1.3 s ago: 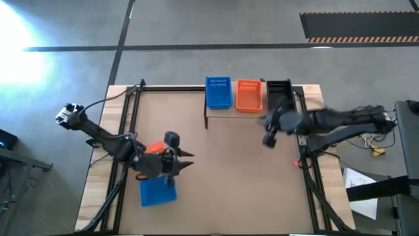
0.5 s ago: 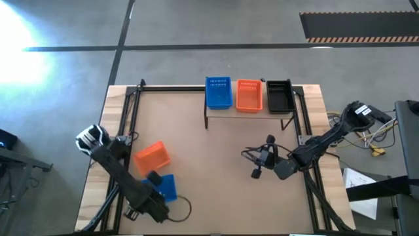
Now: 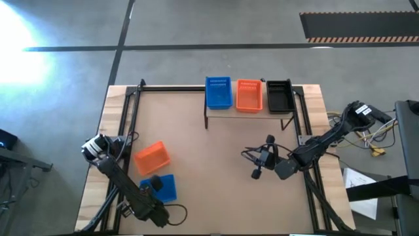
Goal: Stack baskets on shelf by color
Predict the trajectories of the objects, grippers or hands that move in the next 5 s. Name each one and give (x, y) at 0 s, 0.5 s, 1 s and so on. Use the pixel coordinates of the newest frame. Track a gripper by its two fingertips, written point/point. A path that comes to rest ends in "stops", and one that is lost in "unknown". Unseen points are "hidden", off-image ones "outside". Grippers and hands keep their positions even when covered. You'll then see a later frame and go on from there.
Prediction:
blue plastic basket: (158, 190) (171, 181) (185, 173) (205, 159) (221, 88) (218, 81) (218, 85) (218, 88) stops
robot's left gripper: (141, 194)/(137, 197) (151, 197)/(147, 201) (165, 193)/(165, 193) (194, 175)/(194, 175) (221, 98)/(221, 98) (217, 96)/(217, 96) (216, 101)/(216, 101) (216, 97)/(217, 102) (218, 101)/(219, 105) (221, 101)/(221, 102) (217, 98)/(217, 98)
robot's right gripper: (244, 151)/(245, 149) (244, 151)/(245, 149) (244, 153)/(245, 151) (251, 165)/(251, 162) (247, 165)/(248, 163) stops

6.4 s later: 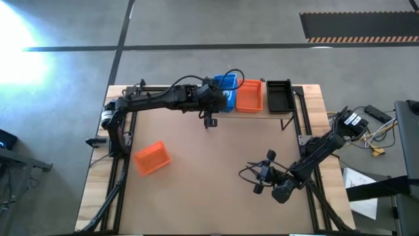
orange plastic basket: (152, 158) (152, 158) (152, 158) (152, 158) (152, 158) (152, 158) (152, 158) (157, 161) (180, 174) (203, 187) (213, 192)
robot's left gripper: (222, 102)/(222, 102) (220, 99)/(220, 99) (220, 99)/(220, 99) (220, 101)/(220, 101) (218, 100)/(217, 106) (177, 125)/(175, 131) (148, 164)/(145, 169) (141, 165)/(136, 172) (153, 168)/(150, 173) (207, 177)/(207, 177) (201, 166)/(201, 166)
robot's right gripper: (246, 167)/(247, 164) (246, 167)/(247, 164) (246, 167)/(247, 164) (246, 167)/(247, 164) (246, 167)/(247, 164) (246, 167)/(247, 164) (246, 167)/(246, 165) (245, 166)/(246, 164) (246, 168)/(247, 166) (256, 182)/(257, 179) (241, 205)/(240, 201)

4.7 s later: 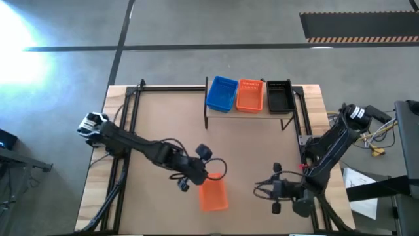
orange plastic basket: (213, 192) (212, 192) (212, 192) (212, 192) (223, 166) (247, 106) (251, 88) (253, 91) (253, 92) (253, 94) (253, 95)
robot's left gripper: (209, 174)/(209, 174) (191, 168)/(191, 168) (195, 183)/(195, 183) (202, 178)/(202, 178) (202, 176)/(202, 176) (203, 173)/(203, 173) stops
robot's right gripper: (256, 187)/(256, 185) (229, 212)/(228, 206) (215, 216)/(214, 208) (218, 212)/(217, 208) (225, 196)/(225, 196) (246, 131)/(246, 131) (253, 101)/(253, 101) (257, 106)/(257, 102) (250, 104)/(251, 98) (246, 104)/(247, 100) (251, 86)/(252, 84)

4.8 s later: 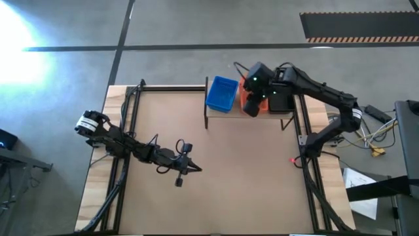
robot's left gripper: (203, 171)/(203, 171) (203, 171)/(203, 171) (203, 171)/(203, 171) (203, 169)/(203, 169) (202, 151)/(202, 151) (194, 148)/(194, 148) (198, 153)/(198, 153) stops
robot's right gripper: (247, 99)/(248, 97) (252, 80)/(254, 76) (247, 81)/(248, 77) (248, 80)/(248, 80) (220, 104)/(220, 104) (230, 102)/(230, 102) (229, 98)/(229, 98) (238, 100)/(238, 100) (265, 97)/(265, 97) (272, 99)/(273, 99) (270, 97)/(270, 97)

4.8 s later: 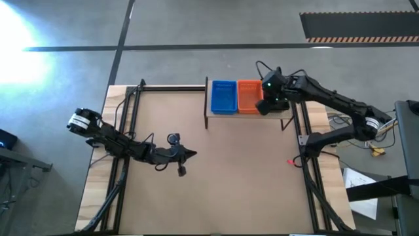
robot's left gripper: (198, 153)/(198, 153) (197, 150)/(197, 150) (197, 151)/(197, 151) (197, 151)/(197, 151) (191, 140)/(191, 140) (174, 130)/(174, 130) (164, 132)/(164, 132) (168, 137)/(168, 137) stops
robot's right gripper: (266, 98)/(266, 98) (275, 113)/(275, 113) (264, 144)/(264, 144) (267, 154)/(267, 153) (267, 152)/(267, 152) stops

